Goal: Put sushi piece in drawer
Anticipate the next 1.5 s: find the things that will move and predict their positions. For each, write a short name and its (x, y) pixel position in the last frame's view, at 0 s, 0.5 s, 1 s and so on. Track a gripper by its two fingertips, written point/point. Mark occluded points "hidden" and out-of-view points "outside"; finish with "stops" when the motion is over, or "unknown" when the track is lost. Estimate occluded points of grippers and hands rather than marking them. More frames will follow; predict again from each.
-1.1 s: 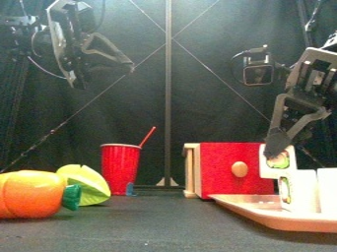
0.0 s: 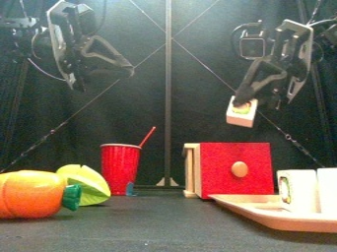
white toy sushi piece: (242, 112) (240, 123) (240, 130) hidden
right gripper: (236, 105)/(242, 107) (233, 118)/(240, 120) (233, 125)/(240, 126) (232, 125)/(240, 134)

